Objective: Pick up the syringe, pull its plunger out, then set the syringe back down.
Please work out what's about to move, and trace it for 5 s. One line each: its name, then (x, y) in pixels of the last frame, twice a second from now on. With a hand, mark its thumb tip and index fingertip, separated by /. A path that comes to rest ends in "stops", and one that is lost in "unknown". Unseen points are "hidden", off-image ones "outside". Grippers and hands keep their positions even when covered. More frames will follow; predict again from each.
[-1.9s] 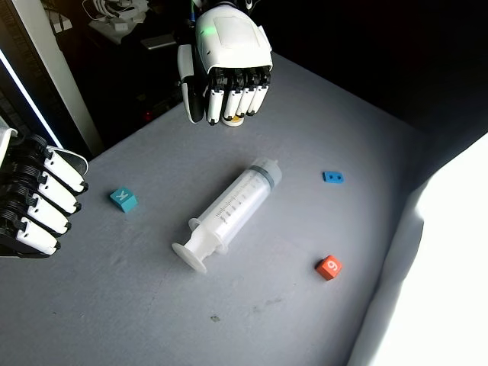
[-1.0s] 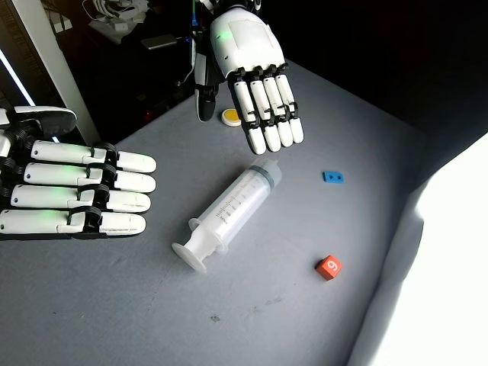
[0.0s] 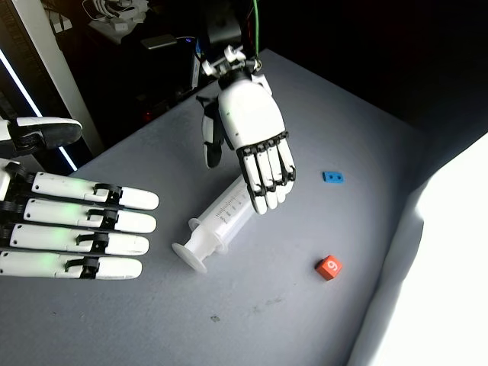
large clear plastic syringe: (230, 212) (229, 212) (229, 211) (227, 210) (224, 207) (219, 195) (226, 179) (230, 170) stops
left robot hand: (82, 130)/(159, 201) (82, 131)/(159, 199) (82, 132)/(159, 196) (82, 132)/(159, 196) (82, 133)/(159, 196) (116, 128)/(196, 203) (149, 206)/(217, 218) (168, 217)/(239, 215) (173, 221)/(244, 221) (177, 226)/(249, 226) (175, 228)/(231, 232)
right robot hand: (212, 168)/(262, 213) (217, 178)/(261, 220) (222, 189)/(261, 227) (219, 191)/(256, 222) (213, 191)/(249, 215) (205, 181)/(239, 208) (219, 159)/(258, 191) (218, 155)/(260, 187) stops

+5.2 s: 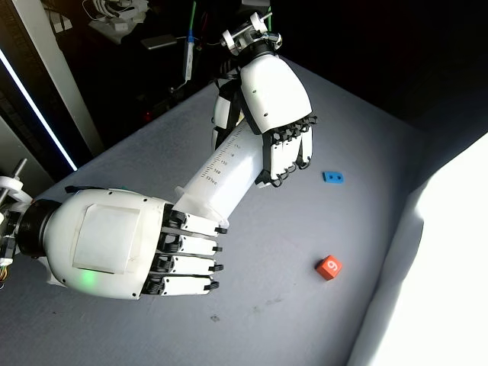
large clear plastic syringe: (226, 171) (215, 179) (201, 188) (185, 198) (173, 206) (172, 208) (174, 208) (197, 208) (207, 207) stops
left robot hand: (172, 229)/(217, 235) (155, 233)/(197, 247) (132, 235)/(169, 258) (103, 244)/(137, 271) (80, 253)/(114, 286) (73, 259)/(108, 293) (73, 259)/(108, 293) (90, 229)/(151, 292) (91, 205)/(162, 292) (90, 196)/(162, 292) (91, 191)/(162, 291)
right robot hand: (217, 152)/(258, 185) (211, 153)/(252, 188) (205, 149)/(246, 188) (201, 147)/(240, 189) (201, 147)/(241, 189) (207, 146)/(246, 185) (211, 146)/(249, 184) (223, 146)/(264, 179) (229, 147)/(270, 178) (230, 151)/(269, 179) (230, 156)/(264, 181)

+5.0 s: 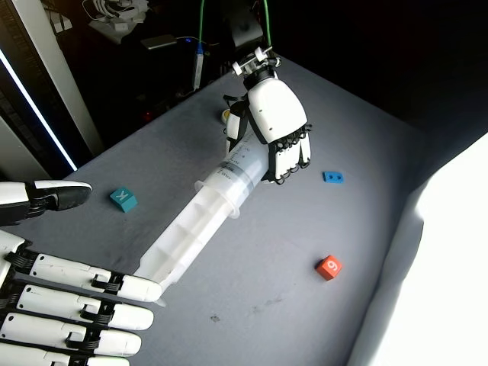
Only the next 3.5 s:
large clear plastic syringe: (209, 209) (210, 204) (209, 198) (218, 206) (228, 213) (225, 211) (222, 209) (220, 207)
left robot hand: (91, 191)/(162, 291) (93, 194)/(162, 292) (93, 194)/(162, 290) (93, 192)/(162, 288) (94, 190)/(162, 286) (95, 202)/(133, 277) (95, 214)/(104, 269) (96, 223)/(80, 262)
right robot hand: (230, 156)/(264, 181) (228, 158)/(262, 180) (220, 159)/(255, 177) (219, 165)/(264, 185) (217, 170)/(274, 192) (224, 160)/(268, 176) (230, 150)/(262, 159) (235, 143)/(258, 146)

